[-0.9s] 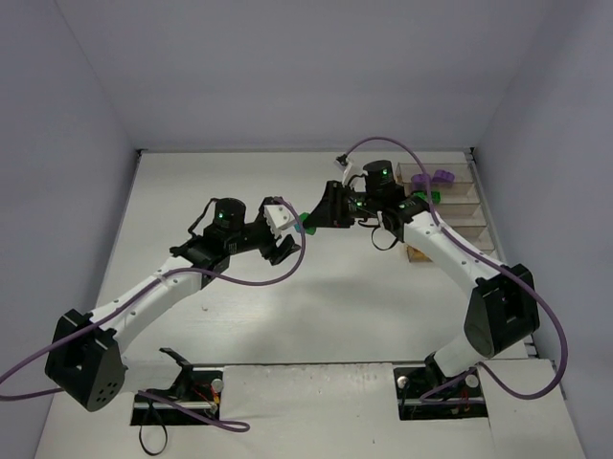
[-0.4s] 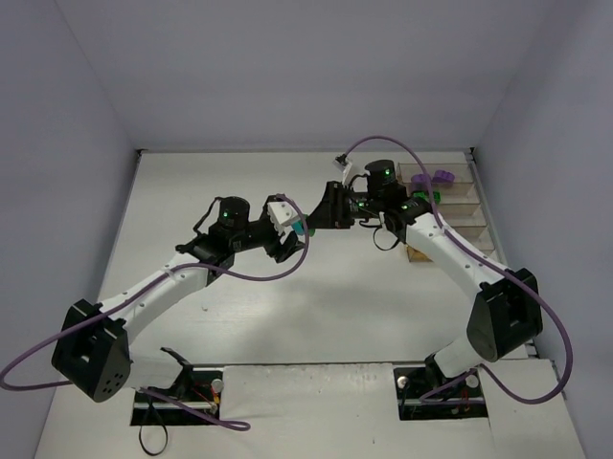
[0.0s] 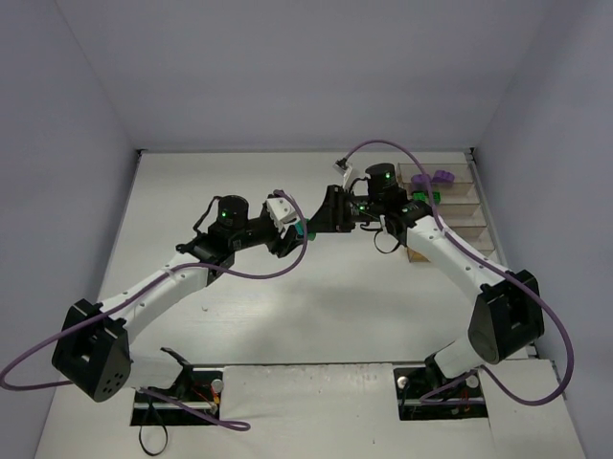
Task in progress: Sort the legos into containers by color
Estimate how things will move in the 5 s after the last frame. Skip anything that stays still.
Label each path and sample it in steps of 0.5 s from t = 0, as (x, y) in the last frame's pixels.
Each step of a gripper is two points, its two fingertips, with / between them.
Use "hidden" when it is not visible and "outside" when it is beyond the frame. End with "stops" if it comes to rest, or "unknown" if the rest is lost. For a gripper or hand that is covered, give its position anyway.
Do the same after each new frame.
green lego brick: (310, 229) (319, 225) (348, 216) (421, 206) (444, 198) (442, 200) stops
cyan lego brick: (302, 229) (301, 229) (299, 231) (292, 235) (292, 237) (292, 237) (294, 238) stops
robot's left gripper: (299, 222)/(307, 236) (304, 230)/(307, 236) (302, 231)/(305, 237) (291, 237)/(295, 243) (292, 238)/(296, 244) (292, 238)/(296, 244) (295, 239)/(299, 245) stops
robot's right gripper: (304, 230)/(308, 230) (307, 230)/(311, 230) (337, 217)/(342, 218) (433, 197)/(438, 203) (441, 195)/(445, 201) (445, 182)/(452, 196) (415, 171)/(425, 182) (314, 216)/(325, 216) (295, 237)/(304, 235) (294, 237)/(297, 236) (291, 238)/(297, 237)

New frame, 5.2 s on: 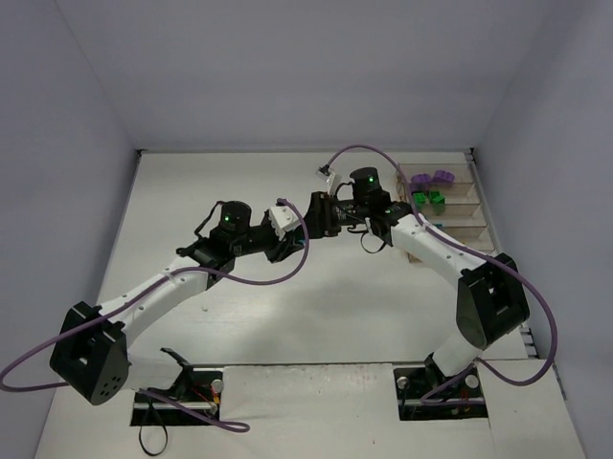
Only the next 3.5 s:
cyan lego brick: (298, 236) hidden hidden hidden (443, 218) stops
robot's left gripper: (299, 236)/(303, 243) (297, 231)/(305, 246) (273, 225)/(294, 243) (252, 239)/(277, 251) (249, 238)/(275, 250) (236, 239)/(265, 247) (206, 239)/(238, 240) (184, 253)/(217, 251)
robot's right gripper: (290, 239)/(296, 238) (292, 240)/(296, 239) (397, 199)/(405, 202) (440, 209)/(447, 213) (437, 202)/(454, 212) (416, 189)/(445, 199) (423, 219)/(457, 225) (416, 246)/(451, 244)

